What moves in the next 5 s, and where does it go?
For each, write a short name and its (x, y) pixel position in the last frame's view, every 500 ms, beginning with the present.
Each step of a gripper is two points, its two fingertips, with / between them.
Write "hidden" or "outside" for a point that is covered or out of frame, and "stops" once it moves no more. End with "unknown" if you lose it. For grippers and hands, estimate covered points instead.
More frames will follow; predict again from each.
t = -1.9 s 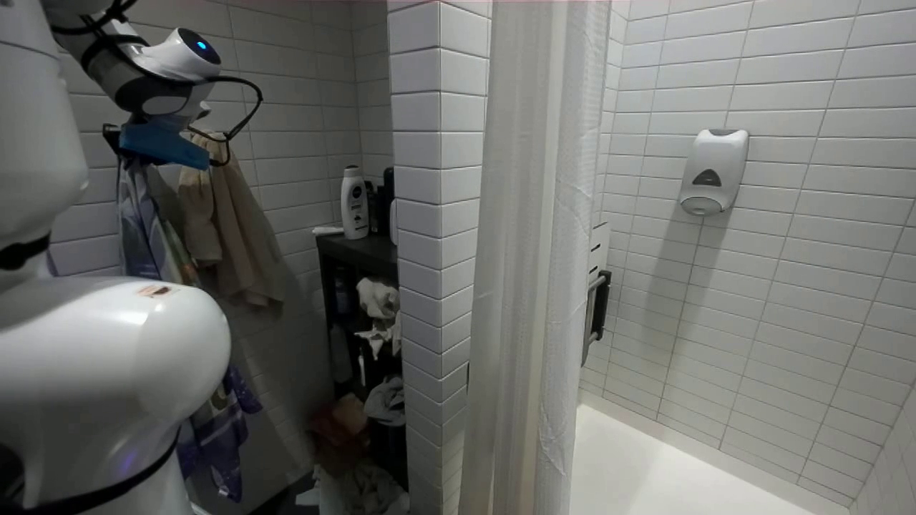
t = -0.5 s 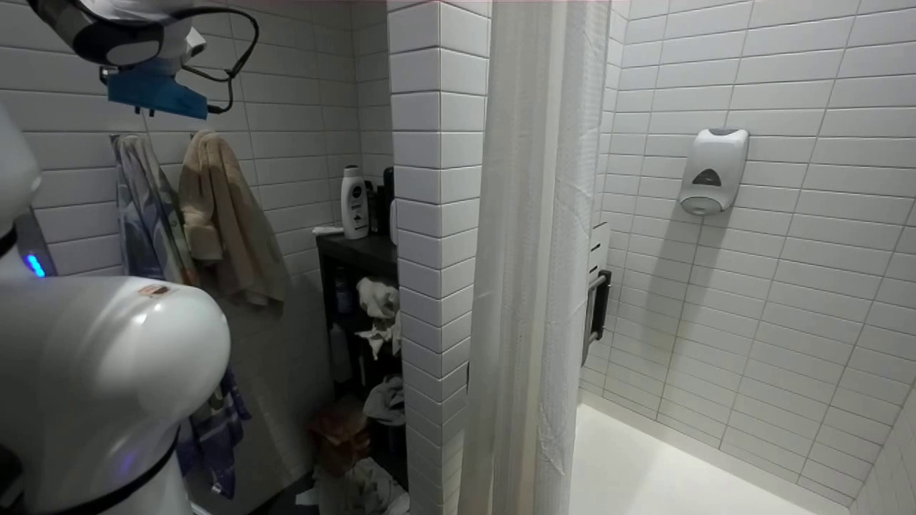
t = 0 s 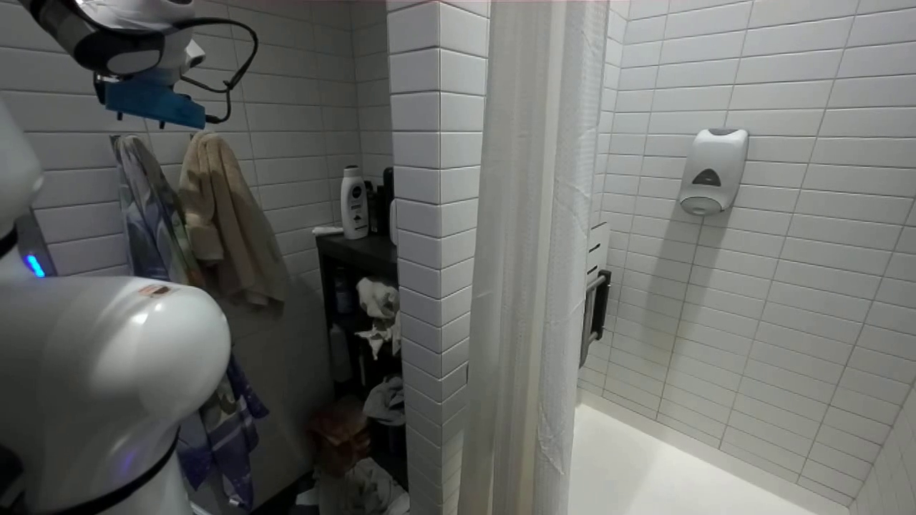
gripper: (160, 125)/(123, 117) (182, 170)/(130, 158) (208, 180)/(158, 173) (227, 178)/(183, 181) (222, 160)/(181, 166) (228, 171)/(188, 177) (237, 183)/(197, 190) (229, 172)/(191, 180) (234, 180)/(196, 188) (235, 182)/(198, 191) (226, 182)/(191, 192)

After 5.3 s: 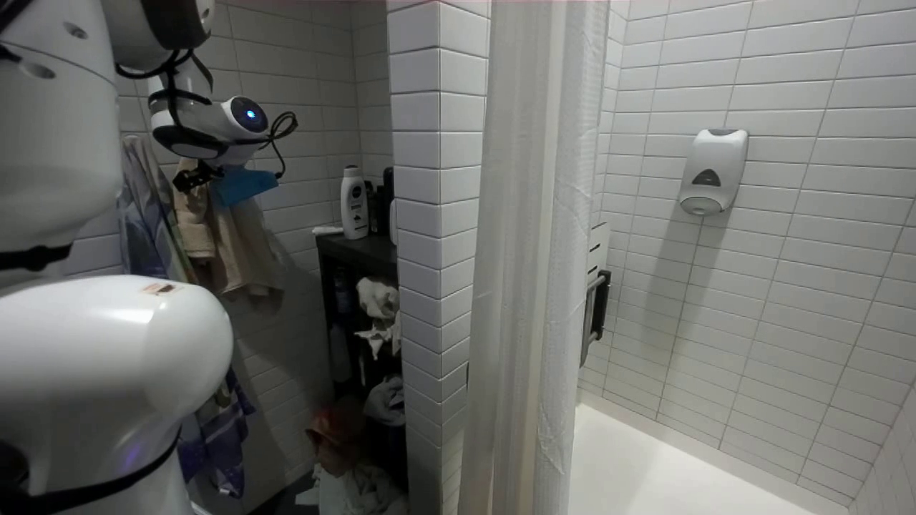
gripper: (220, 179)/(186, 190) (213, 174)/(182, 186) (211, 173)/(195, 180) (206, 170)/(193, 174) (205, 158)/(193, 162) (200, 142)/(187, 146) (207, 119)/(195, 123) (208, 64)/(194, 69) (209, 76)/(175, 87) (188, 130)/(143, 141) (194, 134)/(150, 146)

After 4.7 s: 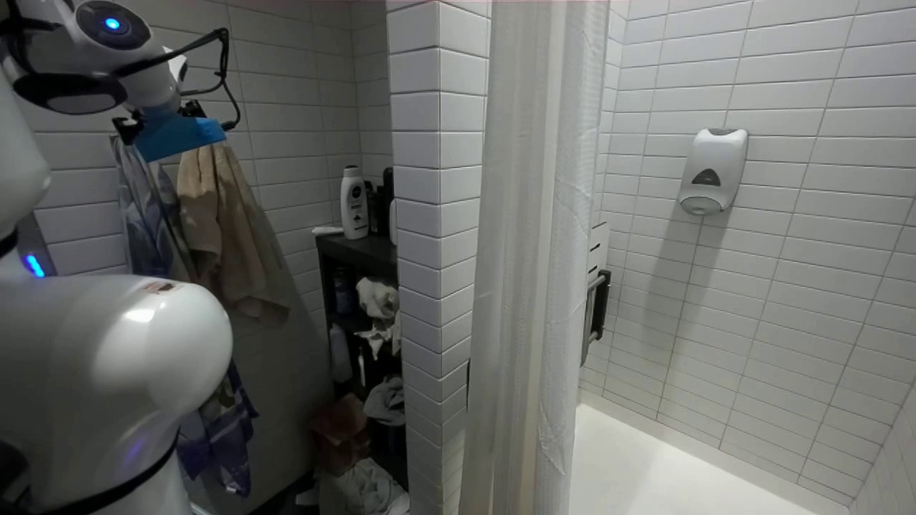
gripper: (193, 133)/(149, 146) (194, 136)/(150, 148) (198, 96)/(156, 111) (200, 98)/(157, 110) (206, 113)/(162, 121) (192, 82)/(143, 88) (175, 83)/(122, 86) (182, 93)/(130, 93) (179, 93)/(127, 93) (187, 91)/(139, 96) (196, 96)/(151, 103)

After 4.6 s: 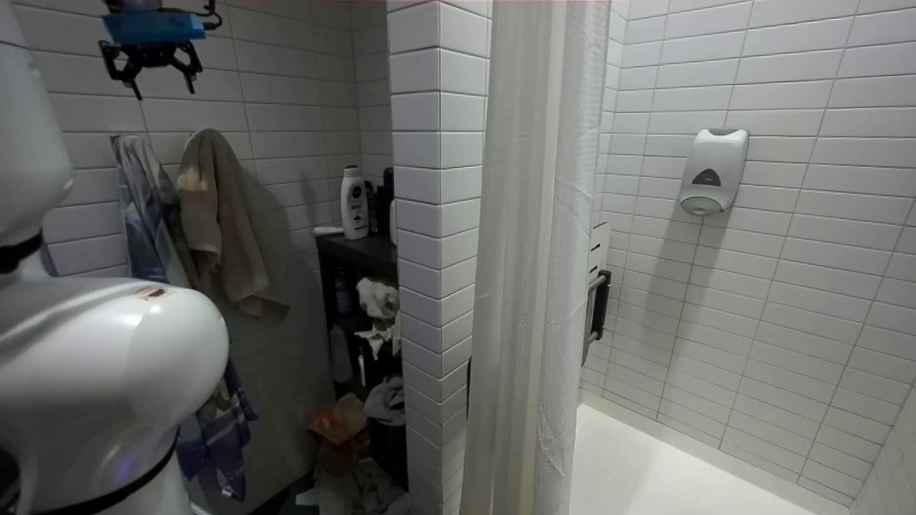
gripper: (191, 92)/(144, 98) (194, 97)/(148, 104) (184, 103)/(136, 105) (186, 104)/(138, 106) (201, 118)/(156, 121) (208, 121)/(165, 125) (212, 126)/(170, 129) (215, 130)/(174, 134) (215, 133)/(188, 137) (216, 132)/(187, 137) (217, 131)/(178, 137)

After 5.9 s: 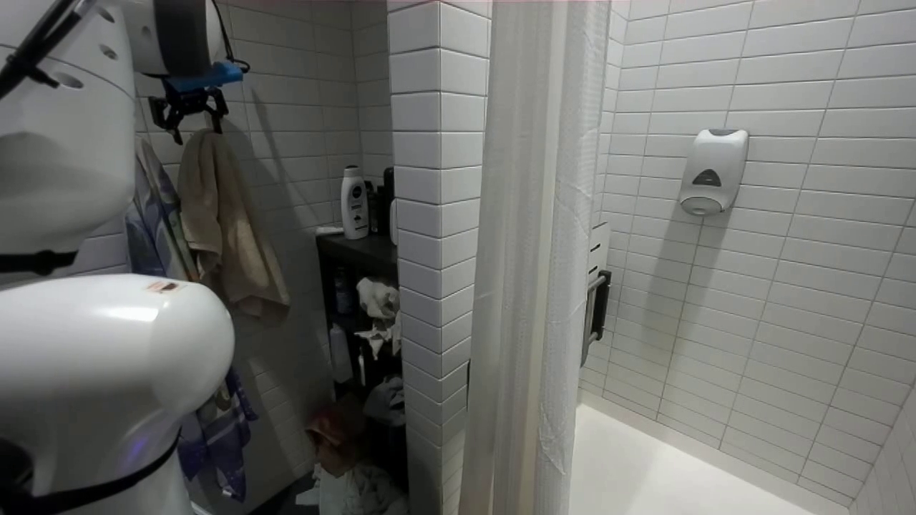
beige towel: (228, 227) (228, 227) (230, 228) (230, 227) (226, 213) (222, 194) (217, 176) (217, 171) (221, 175) (226, 183) (234, 197)
gripper: (218, 133)/(182, 143) (220, 133)/(189, 146) (218, 136)/(202, 143) (214, 136)/(204, 141) (205, 122)/(199, 125) (191, 93)/(185, 96) (195, 74)/(187, 77) (197, 68)/(189, 71) (208, 74)/(200, 78) (211, 78)/(202, 81) (228, 95)/(220, 97)

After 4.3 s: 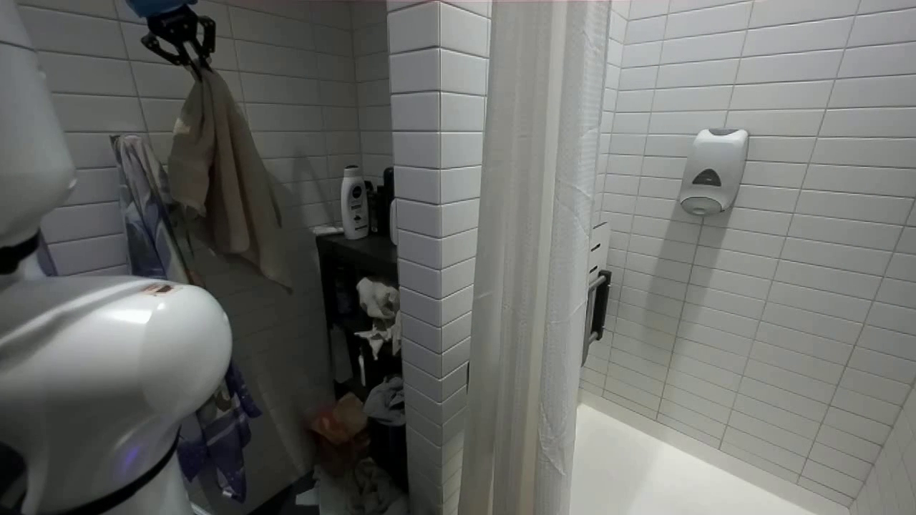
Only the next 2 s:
beige towel: (225, 179) (230, 192) (242, 205) (243, 218) (243, 216)
gripper: (211, 76)/(203, 79) (221, 87)/(213, 89) (231, 105)/(223, 107) stops

